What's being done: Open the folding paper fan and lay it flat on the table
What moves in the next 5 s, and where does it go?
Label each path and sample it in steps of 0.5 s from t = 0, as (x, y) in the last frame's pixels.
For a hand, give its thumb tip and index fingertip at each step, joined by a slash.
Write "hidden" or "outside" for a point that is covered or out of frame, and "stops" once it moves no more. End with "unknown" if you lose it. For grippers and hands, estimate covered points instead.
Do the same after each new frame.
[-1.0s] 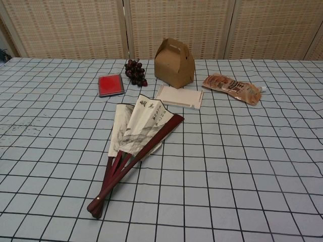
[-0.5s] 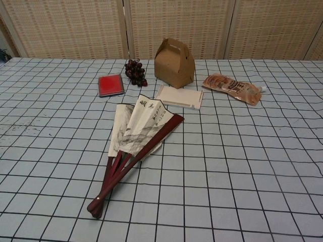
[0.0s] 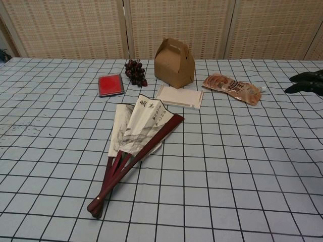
folding paper fan: (136, 141) (136, 141) (136, 141) (135, 140) (124, 129) (83, 96) (68, 76) (60, 68) (70, 62) (72, 60) (102, 83)
left robot hand: outside outside outside outside outside outside (30, 148)/(37, 131) (33, 112)/(20, 103) (15, 105)/(8, 97) outside outside
right robot hand: (322, 129)/(285, 91) (204, 144)/(184, 117) (165, 151)/(152, 132) (150, 148)/(146, 142) (137, 129)/(134, 126) (123, 81)/(121, 73) (93, 47)/(95, 36) (83, 41)/(86, 30) (112, 21)/(114, 8) (148, 25)/(145, 16) (184, 54)/(180, 46)

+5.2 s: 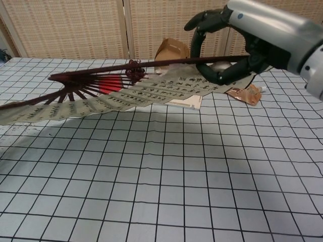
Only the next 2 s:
folding paper fan: (114, 92) (114, 120) (104, 144) (92, 155) (96, 171)
left robot hand: outside (1, 138)/(9, 111) (0, 151)/(10, 106) outside (0, 207)/(10, 168)
right robot hand: (199, 66)/(194, 58) (241, 126)/(221, 97) (283, 166)/(248, 114) (322, 149)/(297, 98) (322, 151)/(317, 100)

